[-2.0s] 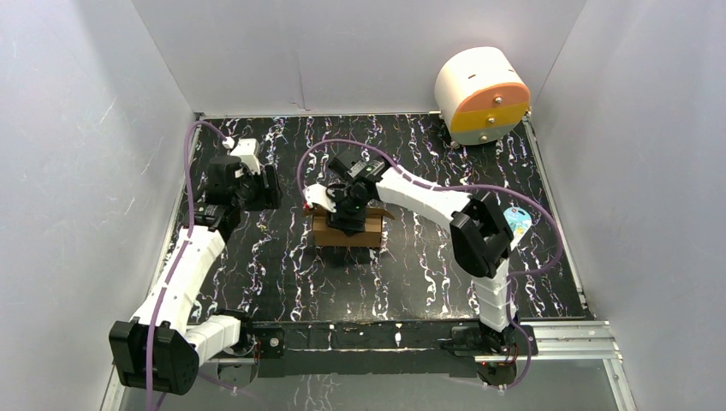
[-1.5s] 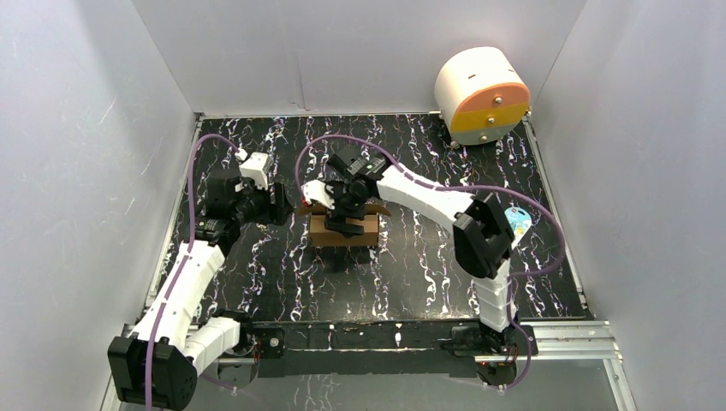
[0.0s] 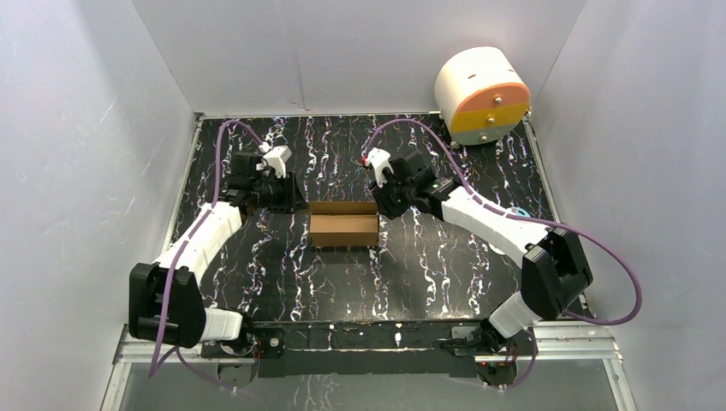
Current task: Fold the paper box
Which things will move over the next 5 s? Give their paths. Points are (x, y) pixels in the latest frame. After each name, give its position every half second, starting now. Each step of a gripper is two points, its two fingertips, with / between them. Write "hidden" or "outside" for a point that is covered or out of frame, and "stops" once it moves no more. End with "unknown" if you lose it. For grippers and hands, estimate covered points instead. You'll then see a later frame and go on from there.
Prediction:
robot's left gripper: (301, 206)/(308, 206) (312, 207)/(316, 207) (312, 214)/(315, 214) (310, 214)/(314, 214) (309, 216)/(313, 216) (309, 216)/(312, 216) (310, 217)/(314, 216) (313, 222)/(317, 221) (312, 221)/(316, 221) (309, 223)/(311, 223) (307, 222)/(309, 222)

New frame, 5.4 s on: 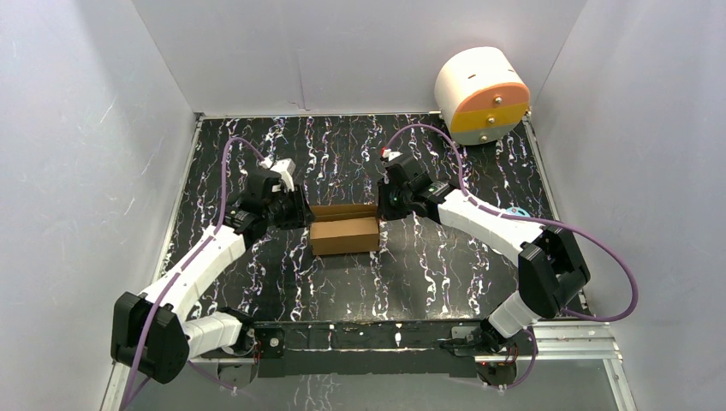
robot's left gripper: (307, 219)/(315, 218) (307, 219)/(309, 219) (309, 220)/(311, 219) (309, 224)/(311, 224) (310, 237)/(312, 236) (302, 237)/(308, 235) (306, 252)/(311, 250) (315, 253)/(319, 251) (316, 249)/(319, 247) (318, 244)/(320, 242) (314, 242)/(316, 240)
robot's right gripper: (377, 216)/(377, 216) (377, 216)/(377, 216) (377, 216)/(377, 216) (377, 216)/(377, 216) (376, 218)/(377, 218) (369, 219)/(389, 211) (346, 202)/(360, 189) (341, 209)/(347, 202) (344, 223)/(347, 219) (344, 229)/(345, 225) (351, 224)/(360, 209)

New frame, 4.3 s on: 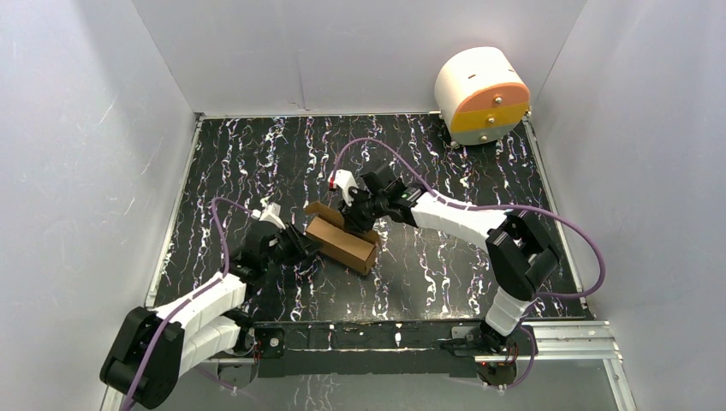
robot's left gripper: (317, 246)/(320, 244) (316, 242)/(319, 240) (307, 232)/(313, 230) (318, 249)/(321, 248) (332, 252)/(335, 250) (335, 245)/(339, 243) (322, 239)/(329, 237) (290, 211)/(307, 211) (284, 204)/(299, 206) (295, 205)/(307, 208) (303, 210)/(307, 211)
robot's right gripper: (343, 229)/(345, 226) (345, 227)/(353, 212) (359, 231)/(373, 217) (353, 229)/(361, 220) (342, 216)/(342, 216) (335, 213)/(335, 212) (343, 221)/(346, 206) (369, 225)/(384, 209) (371, 230)/(381, 222) (372, 223)/(373, 222) (372, 224)/(372, 223)

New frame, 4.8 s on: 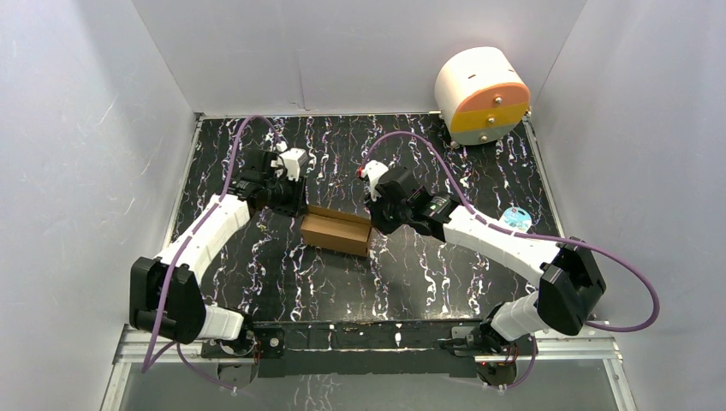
robot's left gripper: (301, 210)/(307, 211) (304, 214)/(306, 214) (301, 220)/(302, 219) (304, 222)/(305, 222) (304, 223)/(306, 223) (305, 223)/(306, 223) (306, 224)/(307, 224) (308, 224)/(309, 224) (310, 223)/(312, 223) (311, 223)/(312, 223) (311, 233)/(313, 232)

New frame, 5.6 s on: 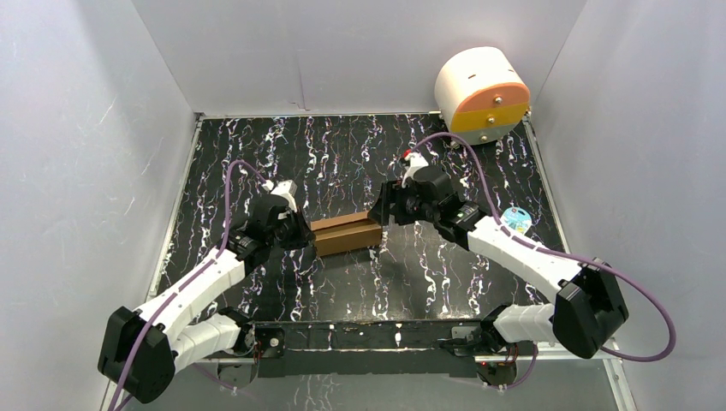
robot's left gripper: (312, 236)/(313, 236) (312, 236)/(314, 235) (305, 242)/(317, 239) (294, 232)/(310, 224) (300, 234)/(308, 224) (310, 239)/(313, 234) (310, 240)/(313, 237) (310, 240)/(313, 237) (311, 240)/(314, 237) (311, 242)/(313, 239) (302, 244)/(311, 236)
robot's right gripper: (369, 213)/(390, 210) (371, 207)/(386, 208) (371, 217)/(384, 217) (370, 219)/(382, 218) (370, 220)/(382, 219) (370, 222)/(380, 221) (372, 223)/(380, 223) (377, 226)/(381, 227) (380, 227)/(381, 227) (380, 226)/(381, 227) (380, 220)/(387, 220)

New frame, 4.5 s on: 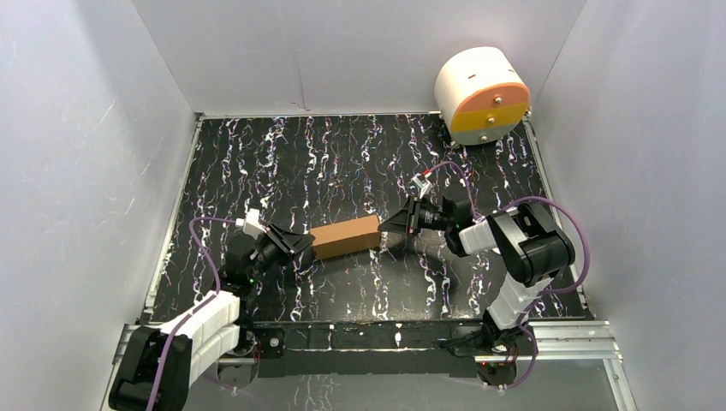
robot's left gripper: (311, 242)/(313, 239) (301, 243)/(311, 235) (295, 210)/(316, 211) (326, 212)/(345, 229) (341, 220)/(354, 239) (350, 216)/(356, 232) (350, 209)/(352, 225) (352, 217)/(353, 240) (356, 218)/(363, 248) (321, 170)/(350, 184) (243, 177)/(275, 168)
robot's right gripper: (380, 226)/(381, 226) (380, 220)/(388, 219) (388, 213)/(404, 202) (395, 229)/(412, 215) (395, 225)/(412, 210) (396, 224)/(413, 210) (405, 221)/(425, 205) (410, 217)/(433, 202) (414, 219)/(437, 206) (427, 207)/(454, 196) (448, 204)/(480, 194)

